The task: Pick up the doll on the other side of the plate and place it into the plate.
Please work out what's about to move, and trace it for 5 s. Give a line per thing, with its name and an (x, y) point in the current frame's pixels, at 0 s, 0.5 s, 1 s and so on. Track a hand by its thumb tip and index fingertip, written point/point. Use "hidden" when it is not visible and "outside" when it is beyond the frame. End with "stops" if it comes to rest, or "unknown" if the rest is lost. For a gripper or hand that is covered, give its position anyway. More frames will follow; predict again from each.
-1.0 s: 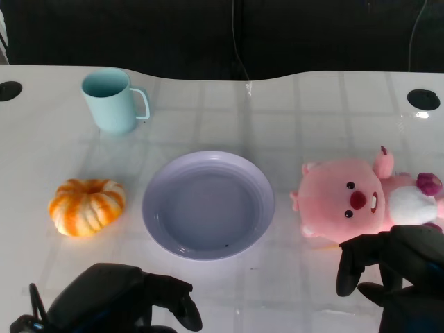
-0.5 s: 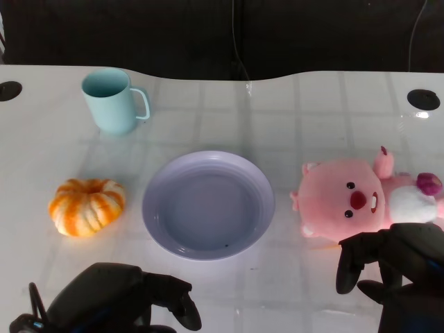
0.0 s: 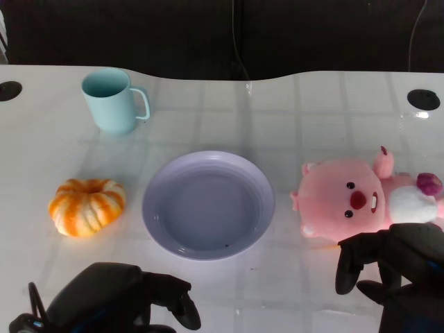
pink plush doll: (369, 200) (369, 200) (369, 200) (369, 200) (372, 197) (368, 187) (362, 182) (350, 170) (319, 152) (268, 152) (219, 161)
left robot hand: (173, 331)/(196, 328) (171, 332)/(195, 330) (174, 332)/(197, 329) (176, 332)/(199, 329) (177, 332)/(201, 330) (179, 332)/(204, 331) (179, 332)/(205, 332) (176, 332)/(202, 332) (174, 332)/(200, 332) (181, 332)/(207, 332) (190, 332)/(216, 332)
right robot hand: (357, 284)/(341, 292) (357, 266)/(330, 250) (374, 254)/(351, 219) (391, 243)/(373, 187) (398, 228)/(393, 176) (388, 214)/(385, 168) (380, 208)/(377, 165) (365, 197)/(368, 153) (331, 182)/(338, 133) (283, 181)/(283, 128) (238, 189)/(230, 136)

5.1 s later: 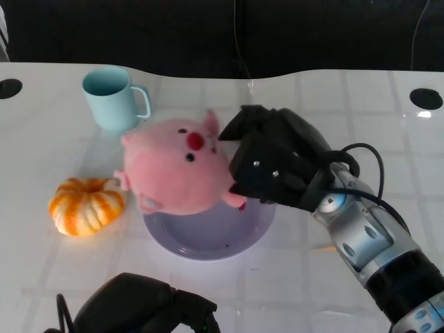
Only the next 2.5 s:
pink plush doll: (210, 163) (202, 193) stops
left robot hand: (191, 332)/(217, 332) (191, 332)/(217, 332) (192, 332)/(217, 332) (188, 332)/(214, 332) (182, 332)/(209, 332) (177, 332)/(202, 332)
right robot hand: (230, 190)/(220, 138) (238, 201)/(218, 145) (266, 199)/(245, 155) (313, 223)/(294, 203) (365, 265)/(350, 270) (368, 276)/(354, 284)

